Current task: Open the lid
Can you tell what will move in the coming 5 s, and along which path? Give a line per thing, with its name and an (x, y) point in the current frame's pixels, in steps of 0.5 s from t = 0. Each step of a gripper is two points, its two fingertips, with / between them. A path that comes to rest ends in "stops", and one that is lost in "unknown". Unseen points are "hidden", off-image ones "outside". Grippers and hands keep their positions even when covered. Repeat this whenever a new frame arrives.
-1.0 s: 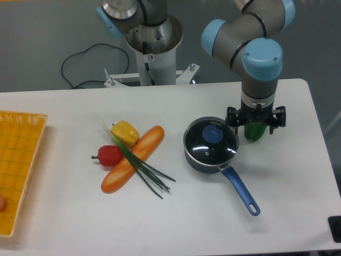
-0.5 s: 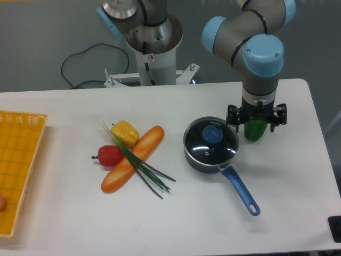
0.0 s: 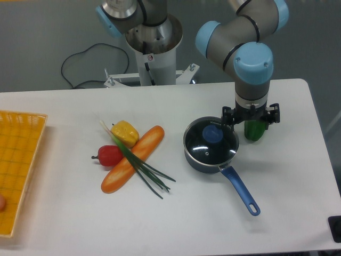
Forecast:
gripper: (265, 127)/(234, 128) (262, 128)/(231, 129) (251, 132)/(221, 130) (239, 130)/(211, 117) (232, 136)/(203, 125) (232, 136)/(204, 125) (225, 146)/(199, 132) (223, 144)/(199, 129) (226, 141)/(202, 125) (226, 140)/(202, 125) (224, 141)/(200, 126)

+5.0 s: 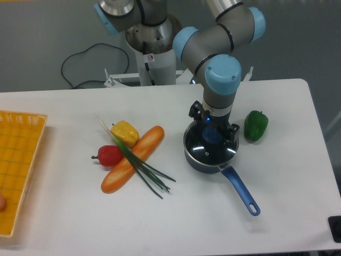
glass lid with blue knob: (211, 141) (211, 141) (211, 141) (211, 141) (211, 141) (213, 142) (217, 143) (221, 143) (222, 142) stops
gripper: (224, 141)/(200, 126) (223, 141)/(200, 126) (223, 141)/(200, 126) (221, 141)/(201, 128) (218, 140)/(203, 131) (221, 142)/(207, 133) (226, 142)/(211, 133) (229, 141)/(214, 132) stops

